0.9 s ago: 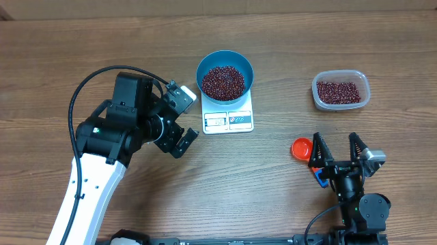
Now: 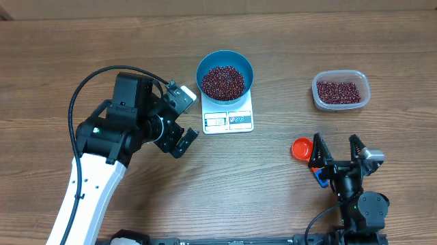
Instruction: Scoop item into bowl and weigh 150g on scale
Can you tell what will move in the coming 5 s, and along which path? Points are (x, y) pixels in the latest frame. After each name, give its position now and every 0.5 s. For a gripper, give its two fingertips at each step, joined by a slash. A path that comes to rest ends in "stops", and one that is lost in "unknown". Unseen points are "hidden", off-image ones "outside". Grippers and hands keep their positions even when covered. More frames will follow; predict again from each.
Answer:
robot's left gripper: (170, 110)/(197, 135) (170, 110)/(197, 135) (170, 110)/(197, 135) (170, 110)/(197, 135) (170, 110)/(197, 135) (167, 106)/(196, 132) (145, 138)/(179, 159) (130, 146)/(168, 157) (128, 138)/(166, 145) (120, 143)/(158, 144) (121, 142)/(158, 144)

